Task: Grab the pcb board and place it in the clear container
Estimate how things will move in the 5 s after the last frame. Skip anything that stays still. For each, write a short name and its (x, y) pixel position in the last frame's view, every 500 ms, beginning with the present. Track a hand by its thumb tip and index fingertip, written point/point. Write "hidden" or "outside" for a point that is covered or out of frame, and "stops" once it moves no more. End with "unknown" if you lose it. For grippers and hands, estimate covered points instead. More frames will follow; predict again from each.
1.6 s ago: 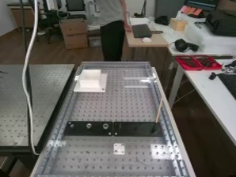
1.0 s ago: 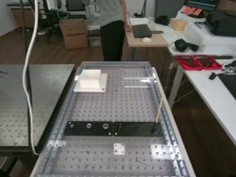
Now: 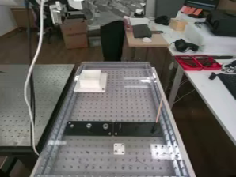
five-fingered robot hand: (124, 7)/(143, 7) (118, 29)/(138, 34) (113, 50)/(133, 60) (108, 72)/(128, 86) (110, 80)/(122, 100) (113, 85)/(118, 105) (114, 91)/(118, 108) (115, 99)/(118, 113) (117, 108)/(118, 118) (118, 115)/(119, 124) (119, 120)/(119, 128)
human hand, black glove on the left: outside outside outside (124, 4)/(127, 7) (125, 7)/(128, 10) (125, 9)/(129, 12) (125, 11)/(128, 15) (127, 14)/(129, 18) (128, 17)/(130, 21) (128, 20)/(130, 23) (128, 22)/(130, 25)

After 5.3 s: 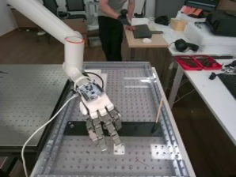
robot's hand: (115, 129) (117, 131) (117, 132) (117, 134) stops

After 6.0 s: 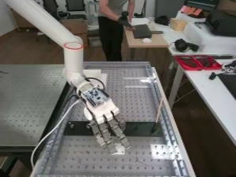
five-fingered robot hand: (120, 125)/(123, 129) (120, 125)/(122, 129) (120, 125)/(122, 128) (120, 125)/(122, 127) (120, 125)/(122, 127) (120, 123)/(123, 125) (120, 119)/(123, 121) (121, 116)/(123, 117) (122, 99)/(125, 100) (124, 78)/(128, 79) (126, 65)/(131, 66)
human hand, black glove on the left: (130, 24)/(132, 27) (130, 24)/(132, 27) (130, 24)/(132, 28) (130, 24)/(132, 27) (130, 24)/(133, 27) (130, 23)/(133, 25) (130, 20)/(133, 23) (130, 18)/(133, 20) (130, 14)/(133, 15) (129, 9)/(132, 10) (129, 8)/(132, 9)

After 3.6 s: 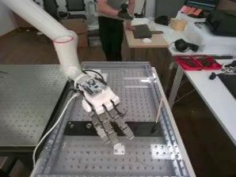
five-fingered robot hand: (121, 115)/(124, 116) (122, 94)/(126, 95) (124, 72)/(128, 73) (127, 64)/(132, 64) (131, 62)/(135, 62) (131, 73)/(135, 73) (129, 74)/(143, 71) (126, 69)/(146, 67) (118, 48)/(137, 50) (98, 37)/(119, 36) (88, 24)/(112, 22)
human hand, black glove on the left: (131, 17)/(133, 19) (130, 12)/(132, 14) (129, 8)/(131, 9) (129, 8)/(132, 9) (130, 11)/(134, 12) (131, 15)/(134, 16) (129, 14)/(133, 15) (125, 4)/(129, 5) outside outside outside
human hand, bare on the right: (127, 29)/(133, 31) (127, 29)/(133, 31) (127, 29)/(133, 31) (127, 29)/(133, 31) (127, 29)/(133, 31) (127, 29)/(133, 31) (127, 29)/(133, 31) (127, 29)/(134, 30) (132, 33)/(140, 31) stops

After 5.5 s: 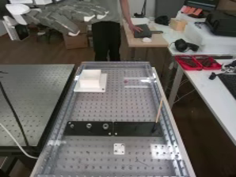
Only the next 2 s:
five-fingered robot hand: (81, 15)/(108, 13) (82, 14)/(109, 11) (83, 13)/(109, 9) stops
human hand, bare on the right: (133, 33)/(140, 32) (133, 33)/(140, 31) (133, 32)/(141, 31) (126, 31)/(132, 30) (123, 33)/(126, 34)

